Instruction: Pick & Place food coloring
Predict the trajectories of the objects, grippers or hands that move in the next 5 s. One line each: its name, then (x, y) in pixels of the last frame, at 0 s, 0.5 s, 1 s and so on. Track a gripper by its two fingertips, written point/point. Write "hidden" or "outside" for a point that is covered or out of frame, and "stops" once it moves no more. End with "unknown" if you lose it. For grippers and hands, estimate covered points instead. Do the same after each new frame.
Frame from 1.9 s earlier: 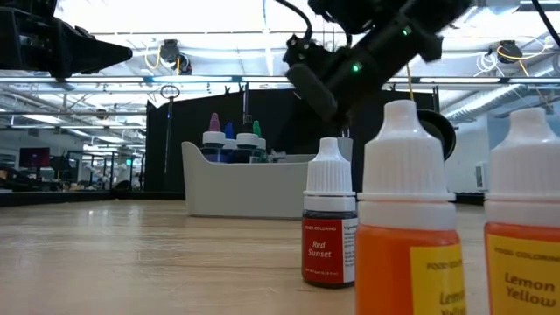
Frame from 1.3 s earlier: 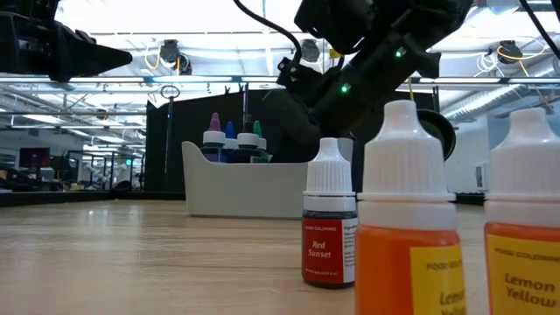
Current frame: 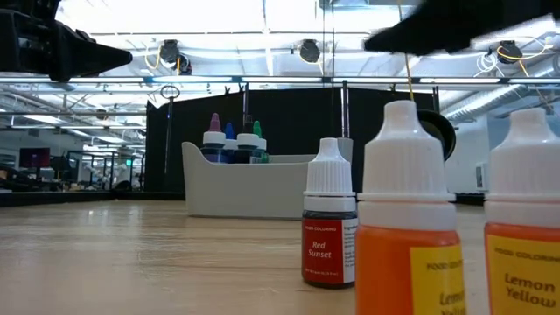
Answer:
red food coloring bottle: (329, 215) (329, 215) (329, 215) (329, 215) (329, 215) (329, 215) (329, 215) (329, 215) (329, 215) (300, 173) (251, 102)
robot's left gripper: (133, 55)/(131, 55) (131, 49)/(129, 49) (130, 38)/(128, 37) (130, 34)/(128, 34) (126, 8)/(123, 6) outside outside (367, 46)/outside (372, 177)/(304, 164) (358, 194)/(310, 190) (304, 179)/(286, 176)
robot's right gripper: (361, 45)/(361, 45) (402, 69)/(402, 69) (420, 65)/(420, 65) (419, 61)/(419, 61) (415, 63)/(415, 63) (412, 69)/(412, 69) (415, 77)/(415, 77) stops

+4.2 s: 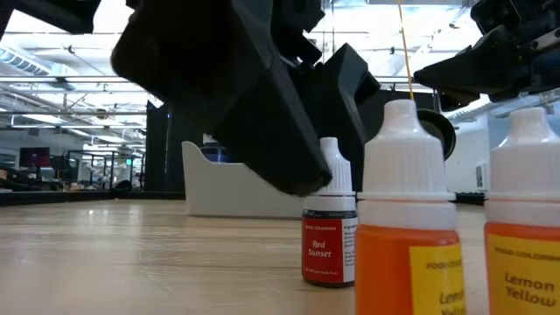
red food coloring bottle: (329, 215) (280, 144) (231, 73) (182, 3) (227, 53) (272, 103) (317, 153) hidden hidden hidden hidden
robot's left gripper: (365, 195)/(302, 188) (351, 194)/(323, 191) (239, 81)/(216, 73) outside (200, 32)/(195, 26) (324, 62)/(325, 60) (328, 143)/(331, 144) (327, 153)/(329, 154) (323, 170)/(326, 172) (322, 169)/(326, 172) (297, 54)/(295, 46)

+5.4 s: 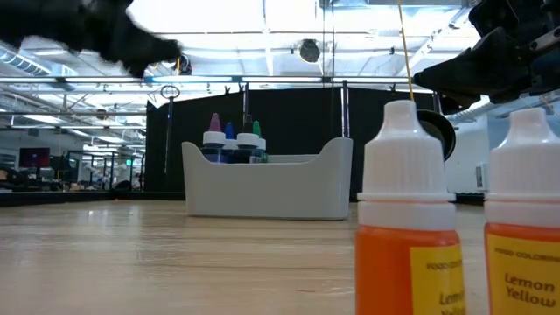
robot's left gripper: (186, 50)/(185, 48) (168, 76)/(168, 76) (155, 55)/(155, 55) (119, 7)/(119, 7) (129, 15)/(126, 13) (136, 20)/(133, 16) (138, 29)/(135, 25) (138, 30)/(135, 27) (138, 33)/(135, 30) stops
robot's right gripper: (415, 79)/(415, 79) (414, 84)/(414, 84) (414, 85)/(414, 85) (414, 86)/(414, 86) (416, 33)/(416, 33) outside outside outside outside outside outside/(547, 117)

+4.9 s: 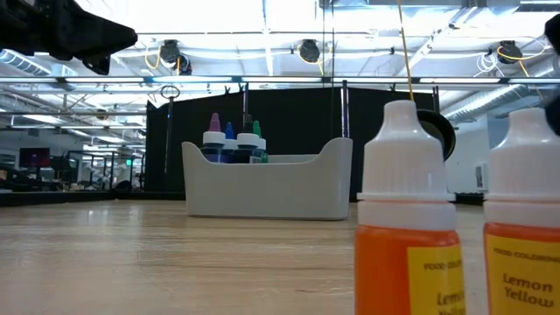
blue food coloring bottle: hidden hidden hidden hidden hidden hidden (461, 13) (324, 35) (290, 87) (296, 130) (287, 144)
robot's right gripper: outside/(545, 119) outside/(534, 144) outside/(540, 155) outside/(541, 228) outside/(554, 206) outside outside (298, 34)/(299, 36) (264, 81)/(267, 82) (285, 127)/(288, 127) (278, 140)/(281, 140)

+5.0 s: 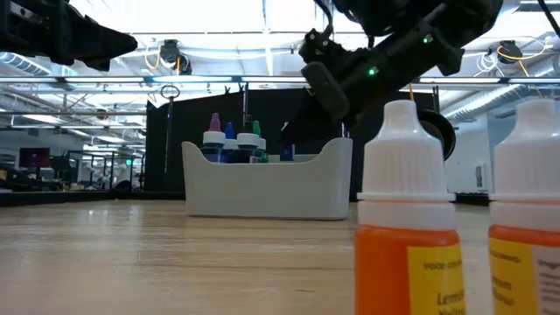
blue food coloring bottle: (287, 144) (287, 144) (296, 158) hidden hidden hidden hidden hidden hidden hidden hidden
robot's left gripper: (138, 41)/(135, 39) (138, 41)/(135, 39) (138, 41)/(135, 39) (138, 41)/(135, 39) (138, 41)/(135, 39) (138, 41)/(135, 39) (138, 41)/(135, 39) (141, 53)/(139, 50) (148, 69)/(145, 66) outside (469, 9)/outside
robot's right gripper: (278, 140)/(281, 140) (277, 141)/(281, 142) (287, 152)/(291, 152) (293, 159)/(296, 159) (290, 157)/(295, 158) (289, 156)/(295, 158) outside (424, 61)/(424, 61) (432, 69)/(432, 69) (433, 71)/(433, 71) (455, 59)/(455, 59)

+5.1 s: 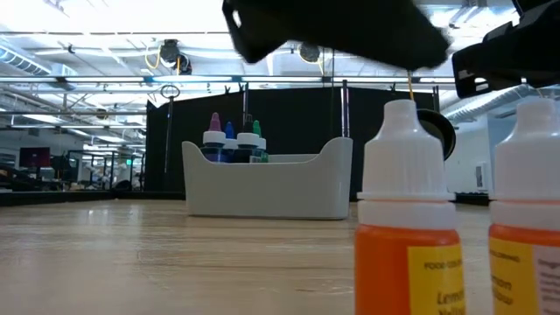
robot's left gripper: (440, 50)/outside (376, 136)/(462, 8) (380, 139)/(453, 48) (386, 183)/(461, 147) (398, 216)/(494, 212) (413, 222)/(528, 220) (394, 233)/(475, 244) (394, 244)/(451, 251) (398, 235)/(419, 235) outside outside

